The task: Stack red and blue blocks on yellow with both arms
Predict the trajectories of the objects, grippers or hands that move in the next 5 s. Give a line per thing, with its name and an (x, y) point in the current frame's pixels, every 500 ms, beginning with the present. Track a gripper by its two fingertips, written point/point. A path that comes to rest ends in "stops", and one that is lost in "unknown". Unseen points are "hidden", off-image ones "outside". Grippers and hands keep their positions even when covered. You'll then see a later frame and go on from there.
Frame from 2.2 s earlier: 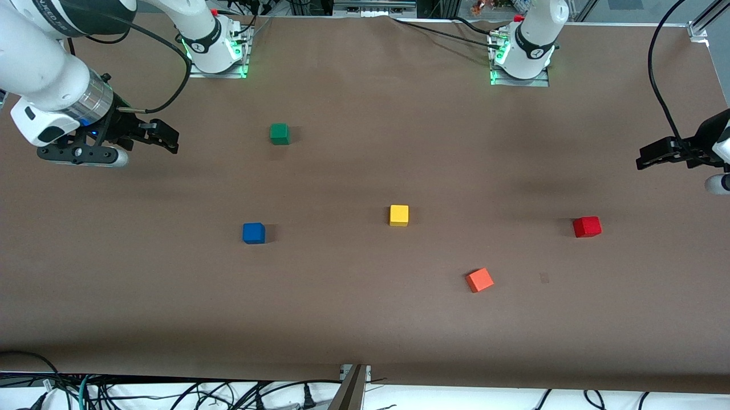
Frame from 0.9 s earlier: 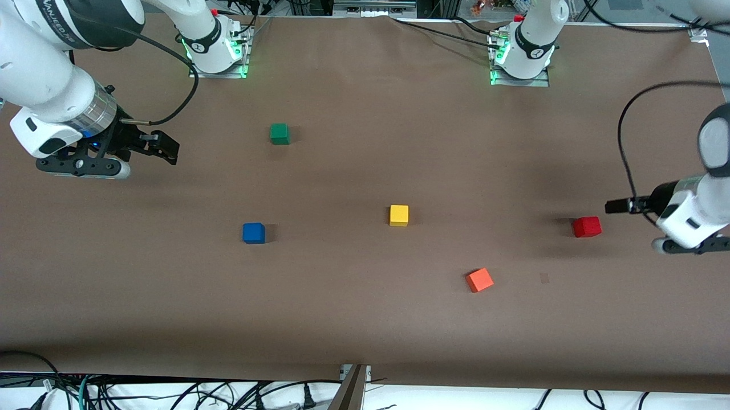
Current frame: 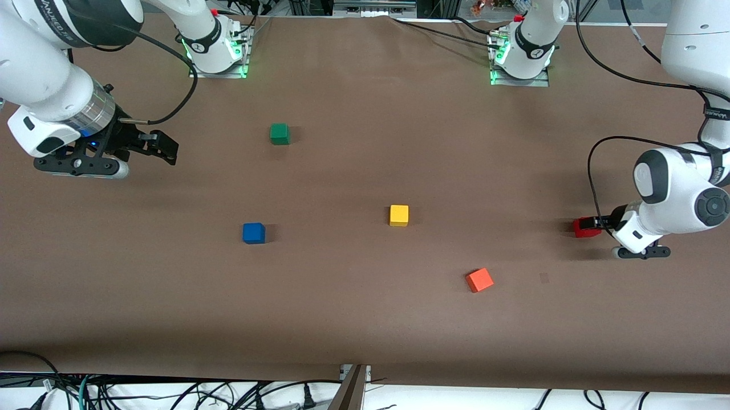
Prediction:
red block: (586, 227) (586, 227) (585, 231) (561, 238) (529, 240) hidden hidden hidden hidden (400, 210) (399, 212)
robot's left gripper: (581, 226)/(612, 225) (576, 226)/(604, 225) (582, 226)/(599, 225) (564, 237)/(583, 238) (467, 223)/(487, 225) (406, 210)/(425, 212) (397, 208)/(415, 211) (388, 200)/(406, 203) (389, 200)/(407, 203) stops
robot's right gripper: (129, 158)/(172, 162) (130, 158)/(173, 161) (130, 158)/(173, 161) (130, 158)/(173, 161) (131, 158)/(174, 161) (154, 176)/(195, 178) (187, 190)/(226, 190) (187, 192)/(226, 192) (190, 192)/(229, 192) stops

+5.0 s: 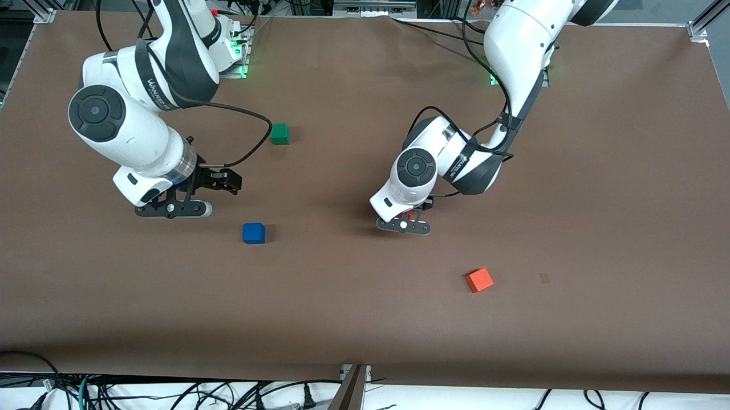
blue block: (253, 233) (253, 233) (253, 233) (253, 233) (253, 233) (257, 233) (303, 222) (360, 209) (378, 205) (392, 201) (401, 202)
robot's left gripper: (392, 204)/(411, 207) (390, 206)/(409, 208) (389, 206)/(407, 208) (390, 208)/(408, 210) (390, 208)/(409, 210) (391, 203)/(424, 205) (492, 227)/(535, 222) (601, 212)/(649, 209) (614, 203)/(659, 205) (615, 169)/(660, 170) (608, 155)/(652, 156)
robot's right gripper: (195, 191)/(233, 191) (233, 202)/(268, 205) (246, 220)/(278, 222) (235, 230)/(264, 231) (243, 234)/(263, 235) (246, 233)/(263, 234) (266, 226)/(285, 228) (349, 204)/(368, 209) (384, 197)/(403, 200) (391, 194)/(410, 196) (391, 198)/(410, 200)

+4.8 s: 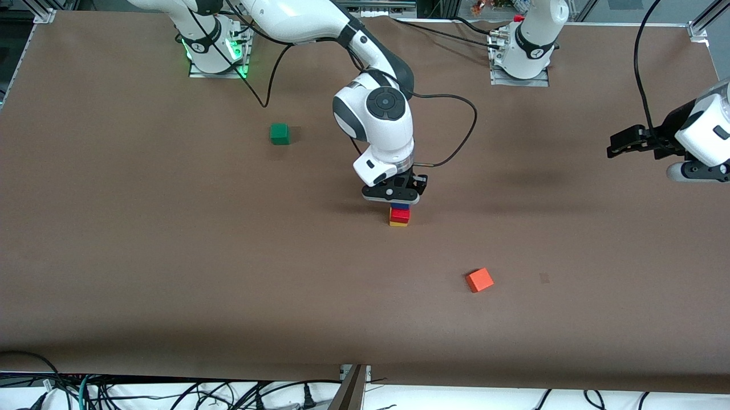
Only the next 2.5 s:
robot's left gripper: (609, 153)/(653, 154) (610, 159)/(653, 160) (611, 164)/(655, 165) (611, 166)/(655, 167) (609, 170)/(653, 172) (607, 170)/(651, 172)
robot's right gripper: (391, 196)/(410, 198) (393, 201)/(412, 202) (393, 202)/(413, 204) (389, 202)/(415, 204) (338, 199)/(373, 210) (212, 188)/(250, 199)

